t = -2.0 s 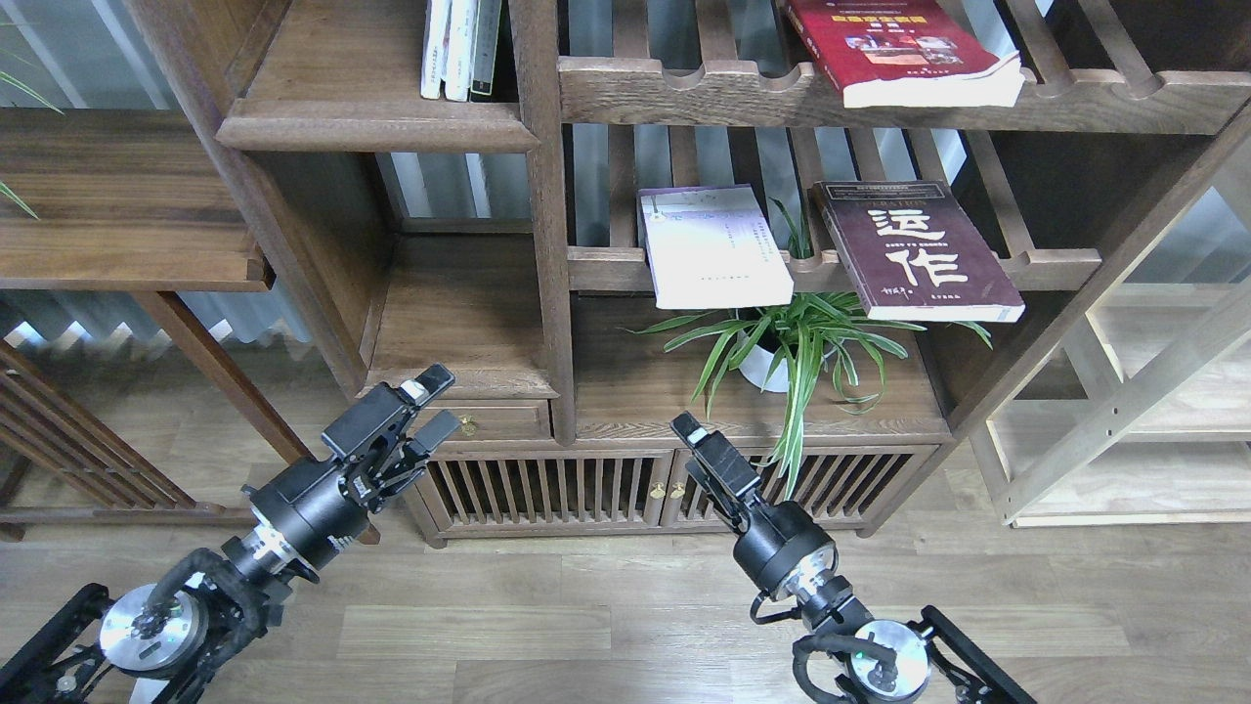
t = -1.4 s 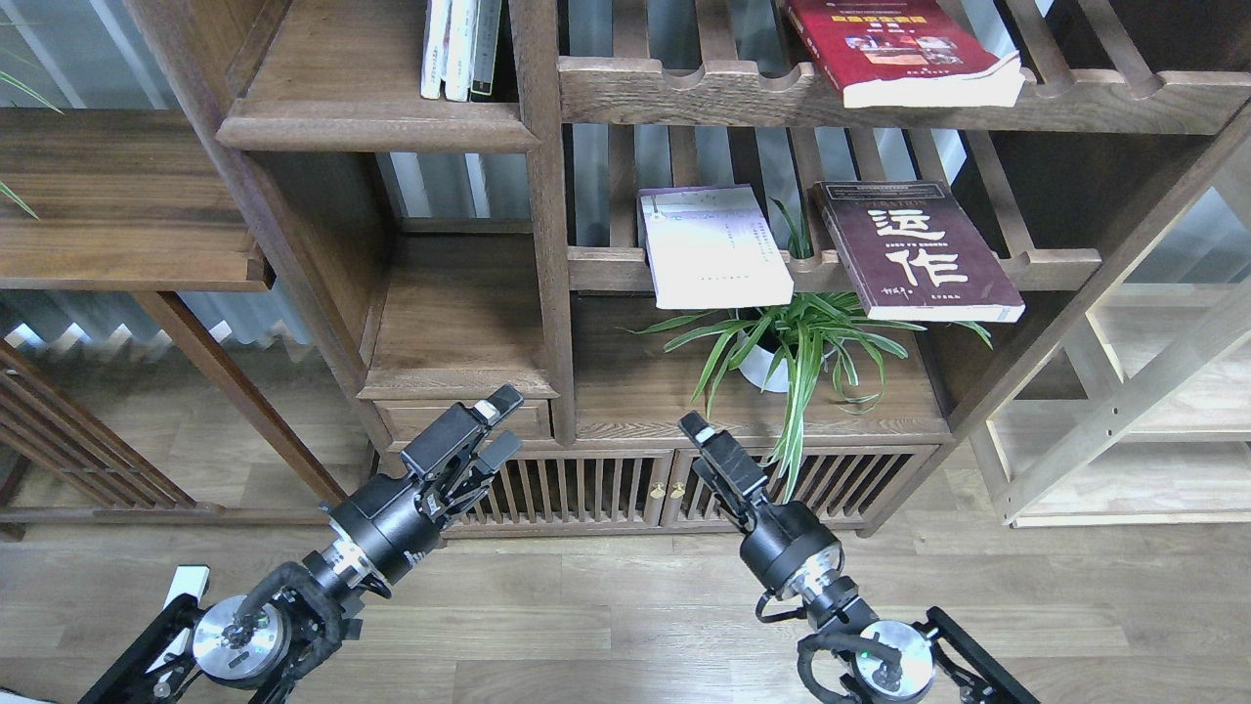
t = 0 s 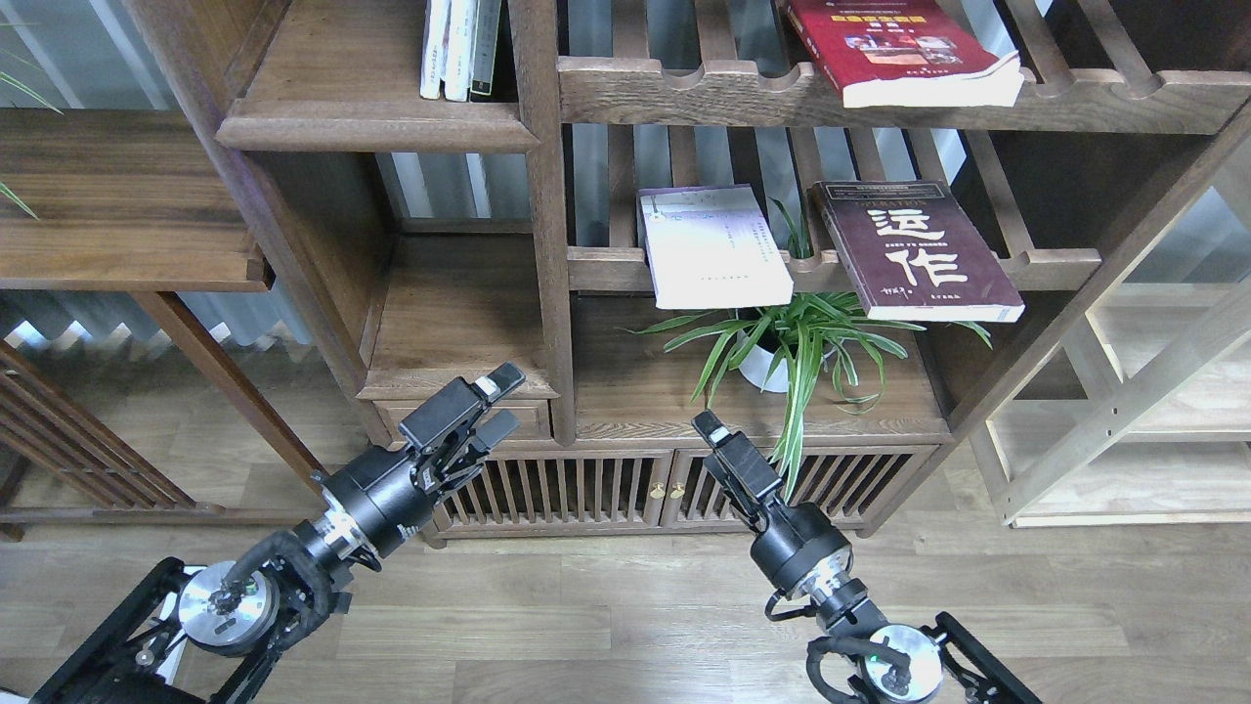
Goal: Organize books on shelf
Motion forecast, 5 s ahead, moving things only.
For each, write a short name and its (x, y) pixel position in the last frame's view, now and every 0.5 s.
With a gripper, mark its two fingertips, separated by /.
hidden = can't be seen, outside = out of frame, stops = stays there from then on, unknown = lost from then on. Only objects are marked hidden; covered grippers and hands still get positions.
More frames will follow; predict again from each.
robot's left gripper: (499, 364)/(561, 432) (459, 338)/(526, 402) (404, 308)/(477, 366) (403, 306)/(477, 364) (394, 301)/(468, 359) (376, 293)/(452, 350) (363, 277)/(443, 337) (354, 268)/(437, 330) stops
robot's right gripper: (741, 416)/(674, 463) (747, 417)/(679, 463) (857, 368)/(780, 395) (925, 327)/(841, 340) (946, 308)/(862, 314) (945, 305)/(864, 310) (959, 309)/(882, 311) (946, 295)/(888, 297) (944, 312)/(914, 312) (929, 307)/(918, 307) (927, 322)/(924, 322)

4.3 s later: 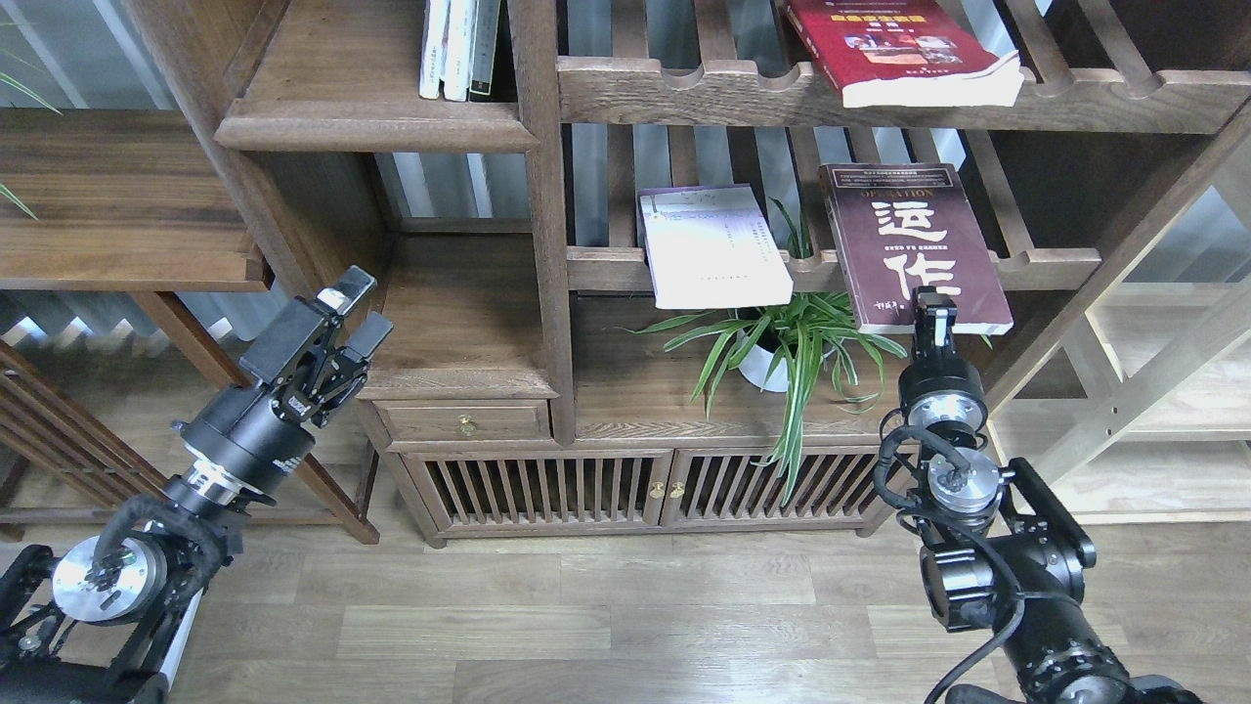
maroon book with large white Chinese characters: (915, 248) (917, 246) (925, 287) (944, 353) (834, 418) (756, 426) (708, 428) (700, 459) (657, 456) (602, 450) (547, 444)
robot's left gripper: (352, 267)/(435, 329) (352, 267)/(434, 329) (354, 274)/(436, 335) (381, 298)/(459, 360) (414, 335)/(484, 401) (414, 378)/(479, 444) (445, 410)/(504, 477) (473, 430)/(530, 499) (454, 444)/(512, 508) (425, 460)/(483, 518) (417, 454)/(476, 510)
robot's right gripper: (930, 312)/(916, 312) (927, 303)/(923, 303) (931, 364)/(928, 364) (943, 439)/(941, 439) (859, 469)/(856, 470) (782, 473)/(778, 474) (746, 474)/(743, 475) (737, 506)/(734, 507) (699, 495)/(696, 497) (645, 452)/(642, 454) (604, 482)/(601, 485)

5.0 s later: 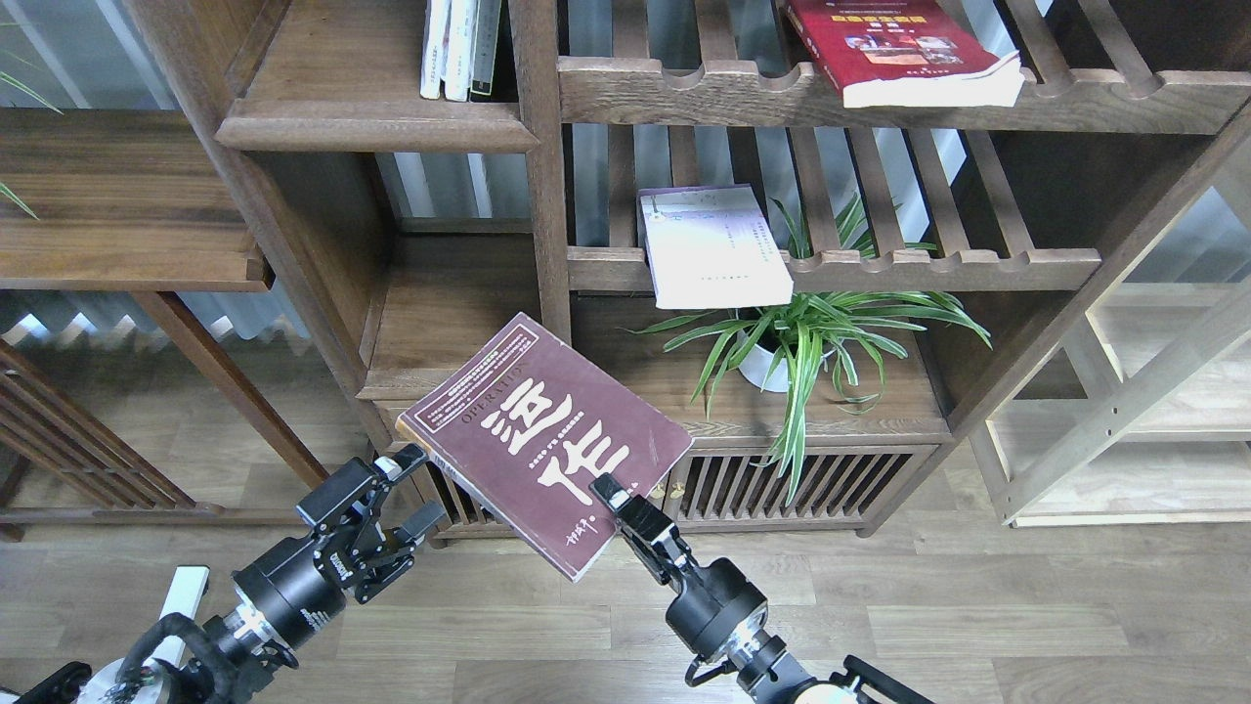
maroon book with large white Chinese characters: (545, 444) (528, 448) (516, 458) (514, 458) (508, 462) (501, 463) (499, 462) (482, 449) (467, 451) (427, 454) (221, 330)
robot's left gripper: (417, 454)/(475, 509) (425, 446)/(481, 500) (437, 450)/(487, 504) (451, 458)/(482, 490) (457, 466)/(475, 485) (476, 472)/(487, 485) (480, 480)/(481, 481) (466, 462)/(467, 463) (448, 467)/(449, 468) (415, 470)/(416, 471) (199, 343)/(200, 345)
robot's right gripper: (603, 483)/(601, 485) (588, 486)/(585, 488) (582, 491)/(580, 494) (581, 492)/(578, 495) (577, 495)/(575, 498) (571, 499)/(569, 501) (574, 491)/(564, 502) (601, 478)/(558, 523) (736, 452)/(672, 495) (748, 488)/(682, 530) (750, 467)/(684, 508)

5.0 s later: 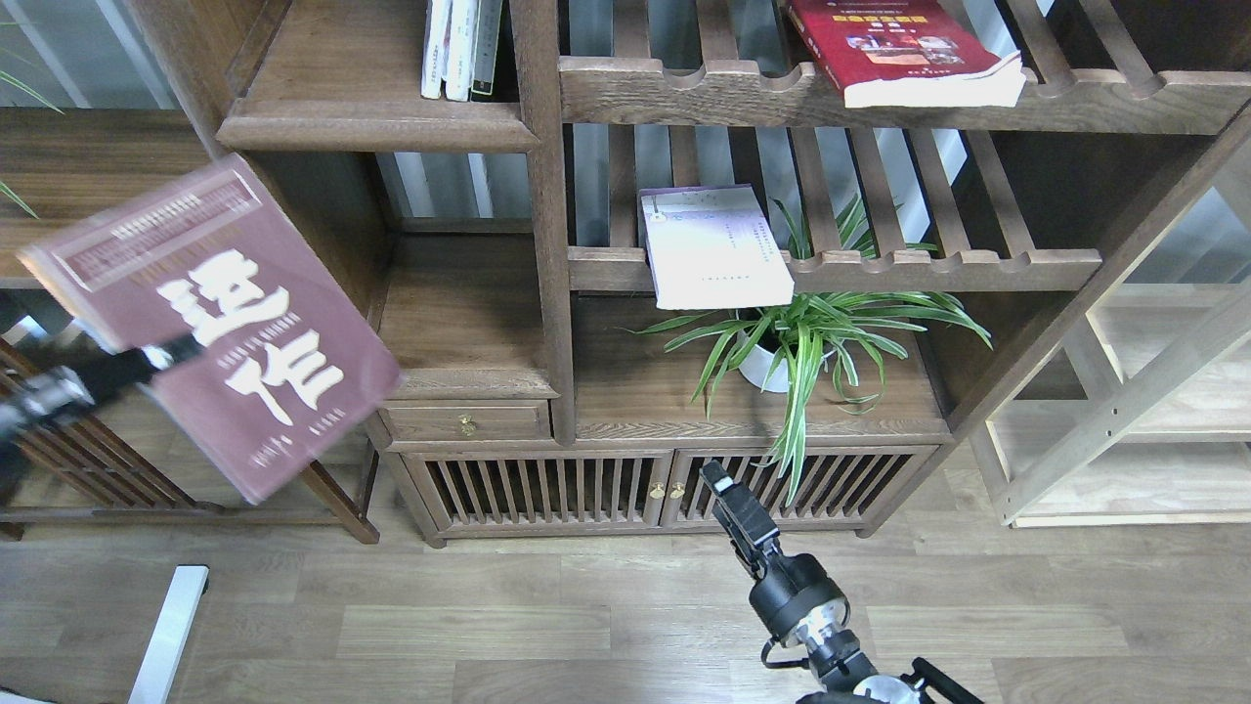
maroon book with large white Chinese characters: (215, 327) (131, 264) (102, 187) (85, 129) (67, 121) (69, 120) (103, 103) (157, 52) (200, 28) (226, 20) (293, 18)
robot's left gripper: (192, 339)/(194, 341) (115, 287)/(115, 289) (110, 171)/(111, 173) (46, 142)/(49, 145) outside outside (37, 119)/(43, 125) (77, 18)/(84, 24) outside outside outside
robot's right gripper: (750, 466)/(684, 507) (740, 425)/(675, 468) (743, 409)/(678, 451) (742, 403)/(676, 445) (740, 405)/(674, 448) (739, 406)/(673, 448) (739, 404)/(673, 446) (738, 390)/(671, 433) (741, 410)/(674, 452) stops

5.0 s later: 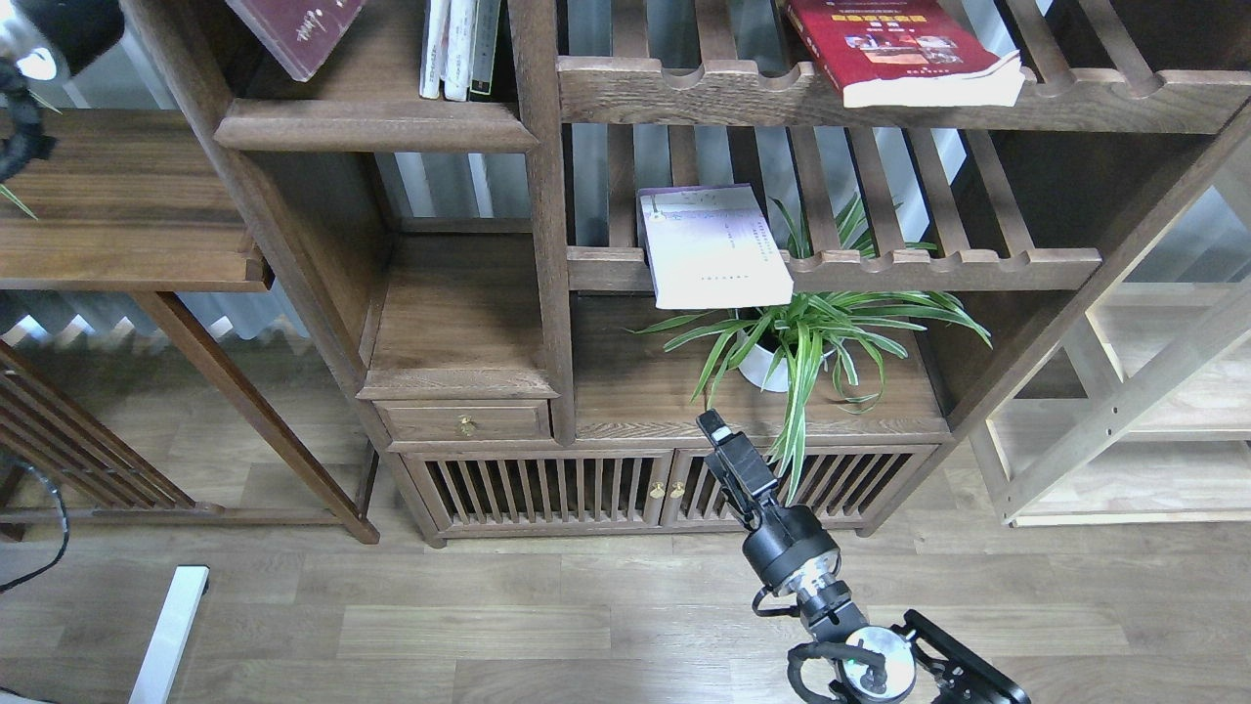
maroon book with large white Chinese characters: (295, 18) (349, 18) (379, 18) (374, 27) (389, 31) (391, 32) (377, 33) (375, 33) (374, 34) stops
robot's left gripper: outside outside outside outside outside/(371, 7) outside/(409, 9) outside outside outside outside outside
robot's right gripper: (745, 418)/(677, 457) (748, 435)/(680, 473) (753, 471)/(686, 509) (755, 488)/(688, 526) (754, 501)/(686, 539) (749, 530)/(682, 569) (749, 534)/(682, 573) (749, 533)/(682, 571) (750, 535)/(683, 574) (752, 550)/(685, 589) (752, 552)/(685, 591)

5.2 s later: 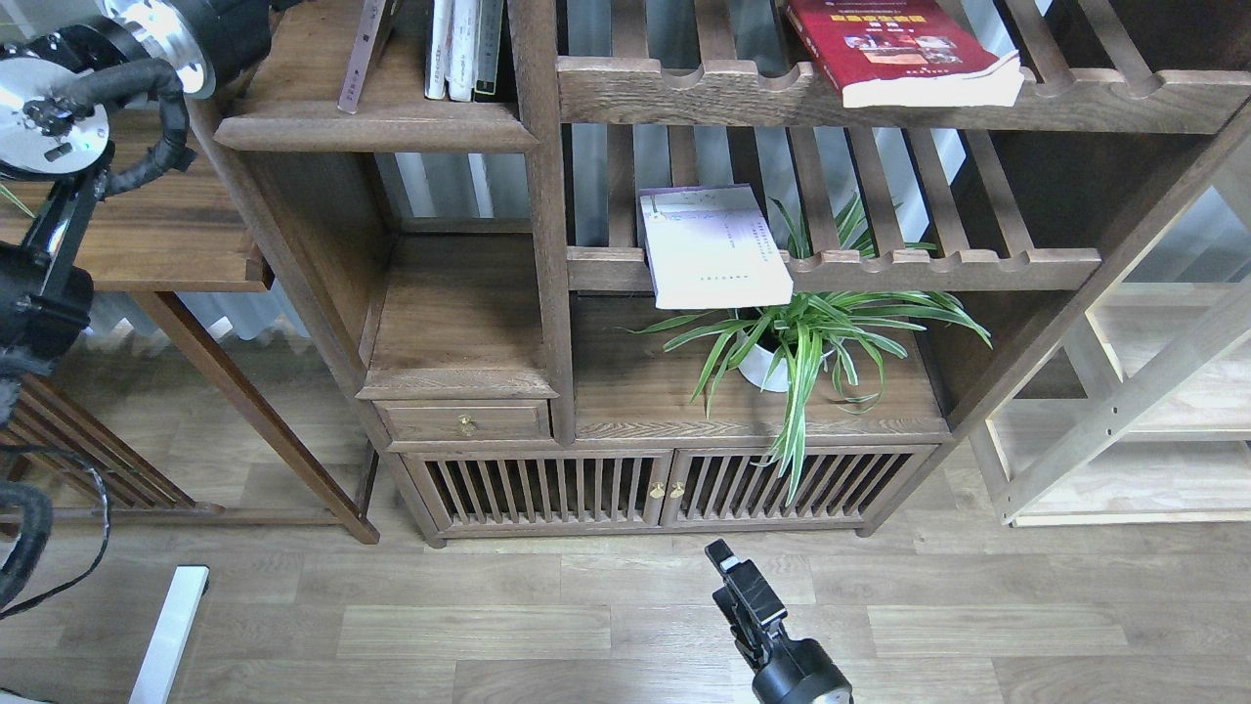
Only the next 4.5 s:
robot's left gripper: outside/(381, 5) outside/(374, 36) outside/(398, 29) outside/(385, 2) outside/(339, 64) (304, 12)/(388, 130) (312, 177)/(408, 258) (359, 271)/(444, 336) (336, 252)/(420, 316) (330, 242)/(415, 306)
robot's right gripper: (752, 553)/(685, 591) (752, 555)/(685, 594) (756, 553)/(689, 590) (766, 547)/(697, 581) (751, 492)/(681, 525) (742, 414)/(668, 446) (736, 371)/(657, 404) (769, 320)/(684, 348) (876, 189)/(782, 202) (910, 137)/(813, 145)

